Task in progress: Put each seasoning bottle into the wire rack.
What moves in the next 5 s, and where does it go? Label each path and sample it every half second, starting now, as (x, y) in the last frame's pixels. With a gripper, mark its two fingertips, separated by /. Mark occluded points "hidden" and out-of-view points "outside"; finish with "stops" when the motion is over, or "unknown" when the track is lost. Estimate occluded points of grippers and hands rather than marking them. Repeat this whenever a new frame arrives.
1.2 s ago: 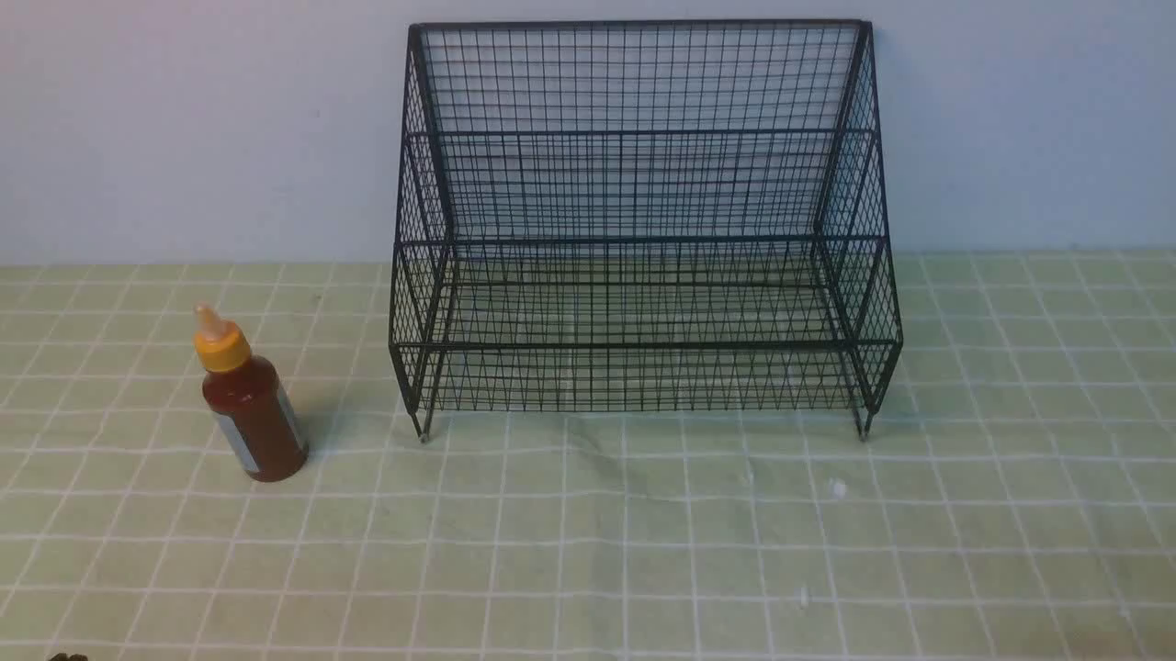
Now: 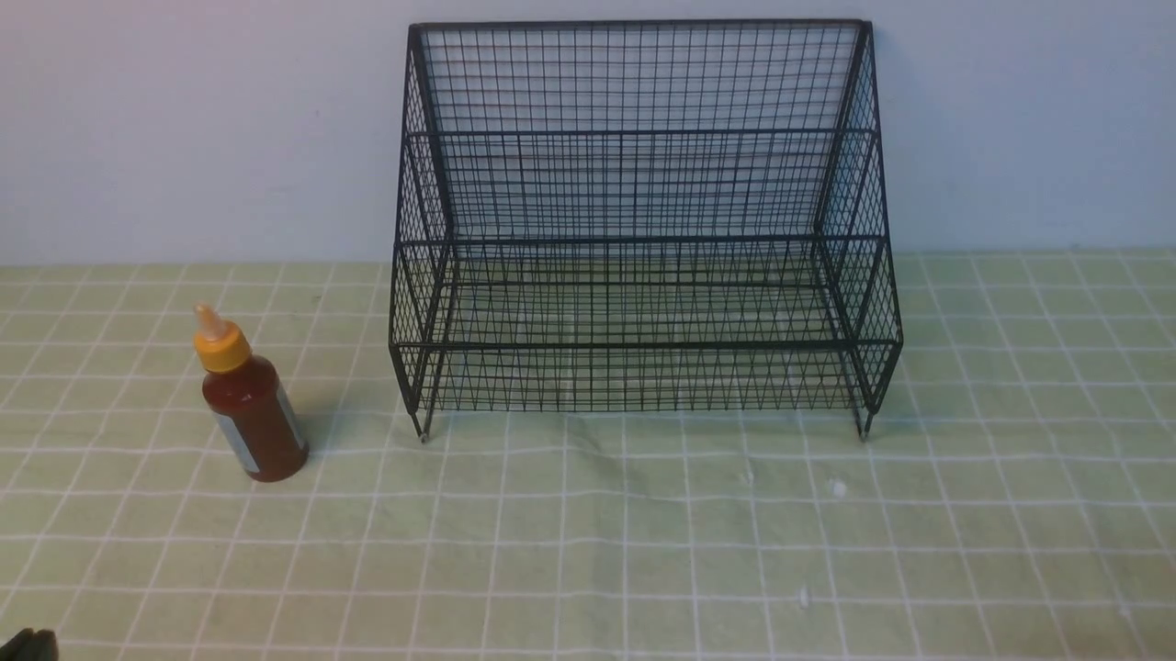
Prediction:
red sauce bottle with orange cap: (252, 406) (252, 406) (252, 406) (252, 406) (252, 406) (238, 415) (244, 374) (365, 180) (476, 287) (485, 314) (489, 318)
robot's left gripper: outside outside (26, 446)/(26, 446) (186, 311)/(195, 312) (163, 306)/(262, 319) (200, 361)/(268, 370) (176, 336)/(225, 339) (347, 112)/(400, 119) (453, 227)/(496, 235) (459, 265)/(519, 279) (329, 12)/(342, 14)

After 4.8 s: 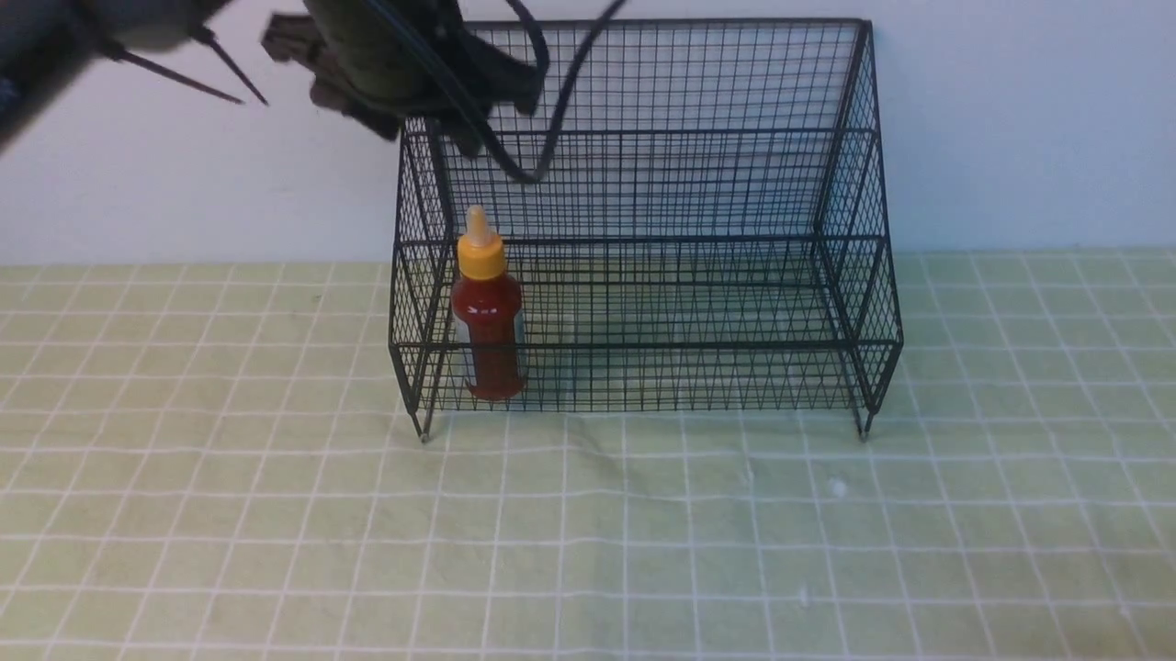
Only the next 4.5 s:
robot's left gripper: (406, 128)/(471, 144) (125, 93)/(125, 93) outside outside outside outside stops

